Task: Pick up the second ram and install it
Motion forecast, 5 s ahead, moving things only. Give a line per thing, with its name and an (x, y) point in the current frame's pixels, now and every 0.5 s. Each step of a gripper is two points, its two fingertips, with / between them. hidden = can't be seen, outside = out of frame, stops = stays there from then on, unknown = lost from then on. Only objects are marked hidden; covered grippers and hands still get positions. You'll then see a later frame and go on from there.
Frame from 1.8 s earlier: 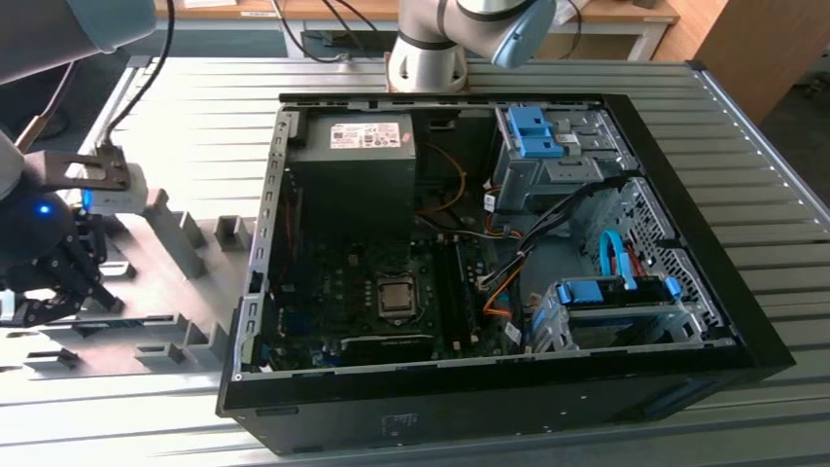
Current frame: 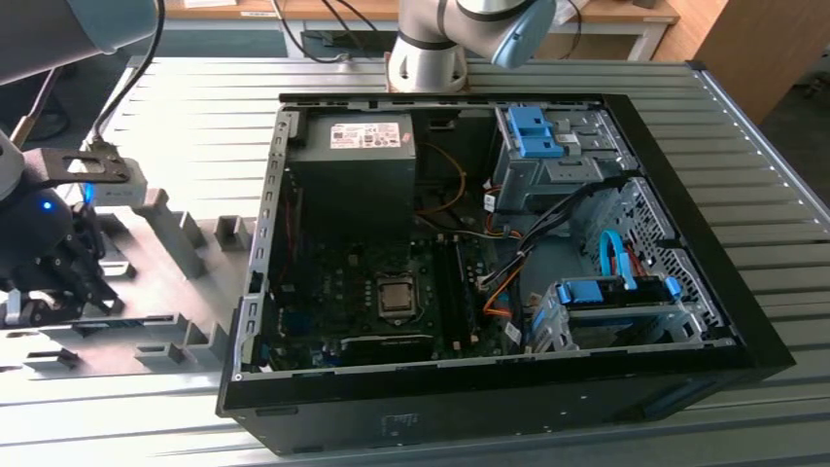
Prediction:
gripper: (106, 308)/(103, 317) (108, 301)/(100, 324) (110, 302)/(101, 325) (114, 304)/(106, 327) (117, 307)/(110, 330) (119, 310)/(112, 332) (122, 313)/(116, 335) (126, 317)/(120, 339) stops

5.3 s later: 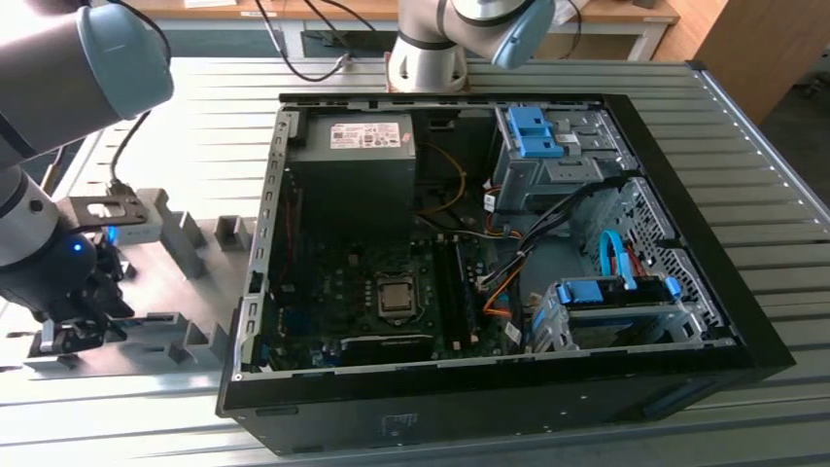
green RAM stick: (109, 327) (109, 327) (108, 326) (108, 326) (108, 326) (108, 326) (107, 325) (104, 323) (101, 321) (99, 319) (97, 316)
gripper: (126, 323)/(119, 345) (126, 323)/(119, 345) (125, 327)/(121, 340) (123, 332)/(122, 336) (123, 332)/(122, 336) (123, 332)/(122, 336) (123, 331)/(122, 335) (119, 329)/(118, 332) (117, 326)/(116, 330) (114, 324)/(113, 328) (112, 322)/(110, 325)

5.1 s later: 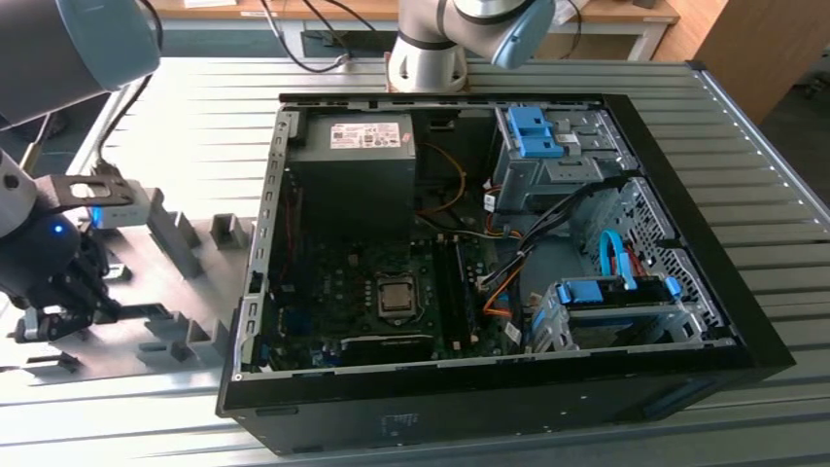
green RAM stick: (96, 315) (94, 313) (91, 311) (90, 309) (87, 307) (83, 302) (74, 294) (65, 284) (58, 278) (51, 271) (44, 265)
gripper: (111, 321)/(110, 325) (109, 319)/(108, 323) (107, 317)/(105, 321) (105, 316)/(104, 319) (102, 313)/(101, 317) (96, 309)/(95, 312) (87, 301)/(85, 304) (77, 292)/(75, 296) (68, 285)/(67, 289) (60, 279)/(59, 283) (53, 273)/(52, 277)

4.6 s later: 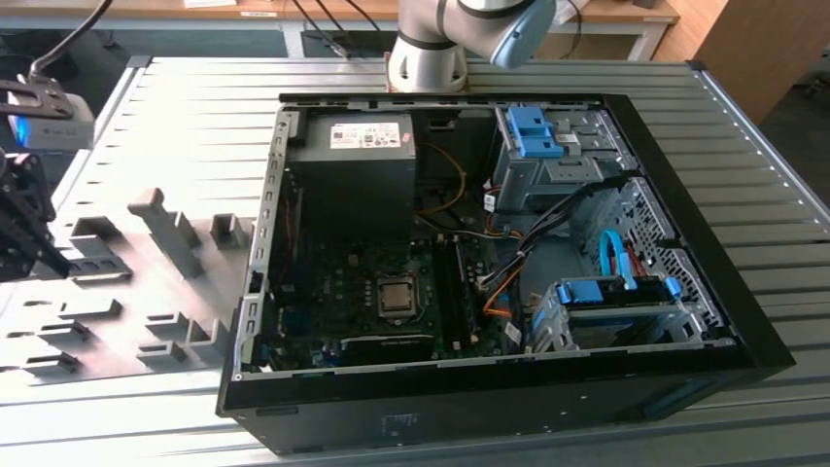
green RAM stick: (49, 270) (43, 263) (36, 257) (29, 250) (21, 244) (13, 237) (5, 230) (1, 221) (0, 210) (0, 201) (0, 194)
gripper: (59, 277)/(57, 282) (52, 272)/(50, 276) (45, 266)/(43, 270) (37, 260)/(35, 264) (29, 253)/(27, 257) (21, 246)/(19, 250) (13, 239)/(11, 244) (4, 232)/(1, 236) outside outside outside

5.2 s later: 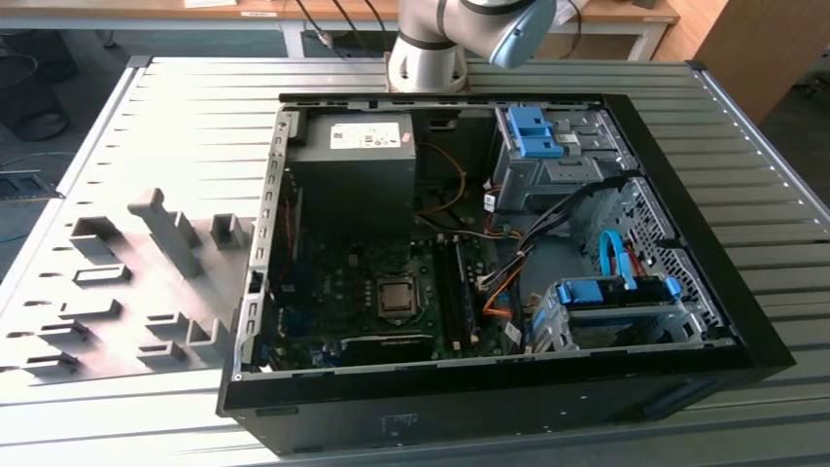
green RAM stick: (0, 191) (1, 190) (1, 189) (16, 188) (40, 187) (56, 186) (73, 185) (90, 185) (107, 184) (127, 183) (151, 183)
gripper: outside outside (0, 199)/outside (29, 198)/(27, 202) (51, 197)/(49, 201) (71, 196)/(69, 200) (90, 195)/(88, 199) (106, 194)/(105, 198) (124, 193)/(122, 197) (143, 192)/(142, 196) (164, 190)/(163, 195)

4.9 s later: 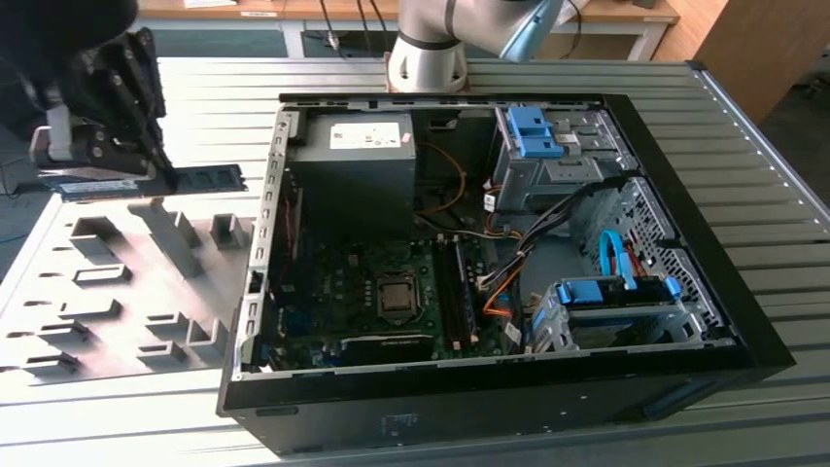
green RAM stick: (148, 183) (165, 182) (184, 182) (205, 181) (224, 180) (243, 179) (263, 178) (282, 176) (299, 175) (316, 174) (329, 174)
gripper: (160, 191)/(159, 195) (180, 189)/(179, 194) (200, 188)/(199, 193) (220, 187)/(219, 191) (240, 186)/(239, 190) (258, 185)/(258, 189) (276, 184)/(276, 188) (294, 183)/(293, 187) (312, 182)/(311, 186) (330, 181)/(330, 185) (347, 180)/(347, 184)

